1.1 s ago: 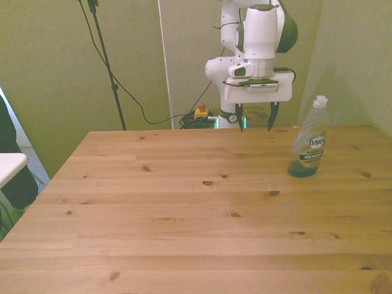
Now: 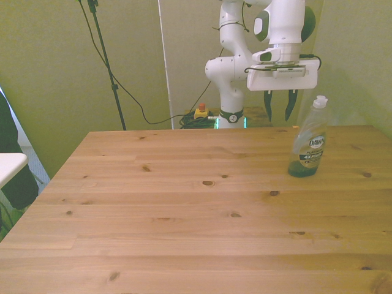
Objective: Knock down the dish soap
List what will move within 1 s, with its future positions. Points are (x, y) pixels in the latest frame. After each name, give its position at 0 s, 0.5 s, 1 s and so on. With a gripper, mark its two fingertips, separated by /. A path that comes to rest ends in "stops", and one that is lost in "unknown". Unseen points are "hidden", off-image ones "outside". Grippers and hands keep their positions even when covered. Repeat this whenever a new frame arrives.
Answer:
robot gripper: (270, 121)/(286, 121) (285, 126)/(290, 125) (298, 135)/(300, 135)

